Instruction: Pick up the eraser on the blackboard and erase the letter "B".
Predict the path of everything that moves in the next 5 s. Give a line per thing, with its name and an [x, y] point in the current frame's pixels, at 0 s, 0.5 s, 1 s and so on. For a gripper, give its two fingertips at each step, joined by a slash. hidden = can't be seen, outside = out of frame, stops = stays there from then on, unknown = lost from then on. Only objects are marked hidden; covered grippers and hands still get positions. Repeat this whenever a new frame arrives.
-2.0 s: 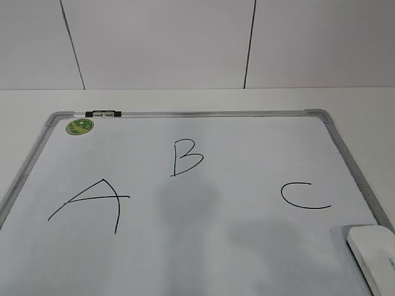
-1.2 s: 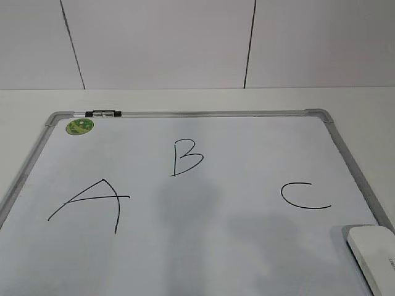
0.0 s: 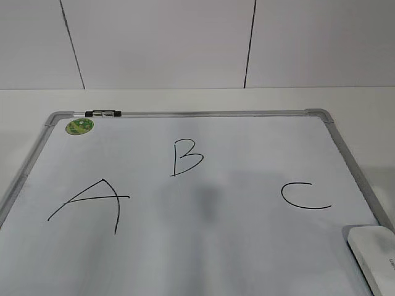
robot's left gripper: outside outside [13, 154]/[28, 155] [22, 166]/[36, 168] [25, 170]/[39, 171] [25, 171]/[39, 172] [32, 172]/[35, 172] stops
robot's right gripper: outside outside outside outside outside outside outside outside outside [383, 281]/outside [376, 283]/outside

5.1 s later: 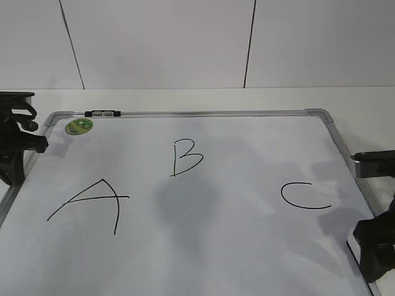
white board eraser: [380, 264] [380, 264] [380, 264] [380, 264] [366, 234] [339, 179] [295, 143] [227, 146] [208, 151] [207, 151] [198, 156]
robot's right gripper: [372, 282]/outside [362, 282]/outside [365, 280]/outside [365, 281]/outside [367, 280]/outside [341, 190]/[381, 189] [267, 128]/[300, 128] [204, 141]/[231, 136] [189, 146]/[216, 141] [188, 147]/[214, 141] [184, 153]/[209, 146]

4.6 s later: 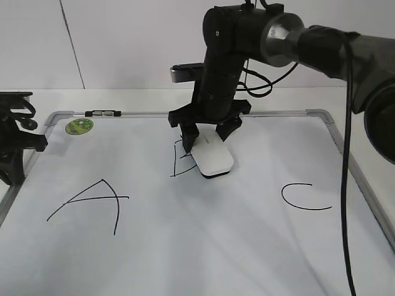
white board eraser: [207, 151] [194, 158] [199, 155] [215, 147] [230, 139] [173, 168] [184, 162] [212, 146] [239, 125] [269, 105] [343, 126]
robot's right gripper: [188, 148]/[214, 142] [178, 156]/[203, 147] [148, 174]/[174, 159] [179, 154]/[205, 145] [212, 140]/[237, 133] [147, 173]/[174, 159] [166, 162]/[192, 151] [193, 145]/[218, 139] [191, 113]/[219, 109] [246, 102]/[276, 98] [326, 129]/[364, 128]

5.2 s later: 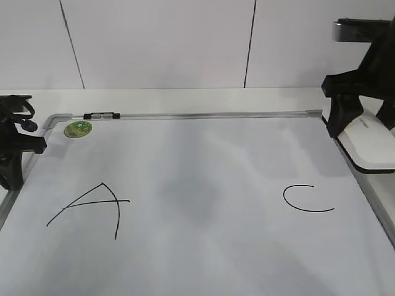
white board eraser: [364, 138] [360, 154] [351, 155] [351, 167] [348, 163] [350, 163] [350, 165] [347, 173] stops
robot's right gripper: [334, 133]/[372, 133] [332, 150]/[366, 148] [325, 151]/[358, 148] [328, 163]/[361, 160] [325, 158]/[357, 156] [327, 157]/[359, 155] [327, 158]/[360, 155] [324, 170]/[356, 167] [325, 170]/[356, 167] [322, 173]/[360, 170] [329, 150]/[366, 147]

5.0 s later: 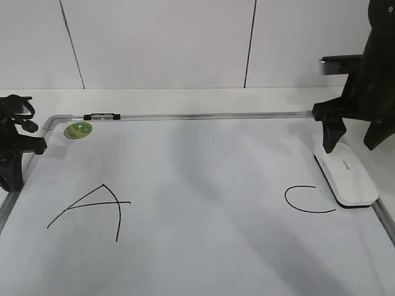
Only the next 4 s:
robot's left gripper: [33, 180]/[36, 180] [24, 182]/[41, 182] [15, 149]/[38, 149] outside outside stops
robot's right gripper: [329, 150]/[366, 147] [311, 100]/[346, 101] [325, 65]/[362, 67] [388, 28]/outside outside stops

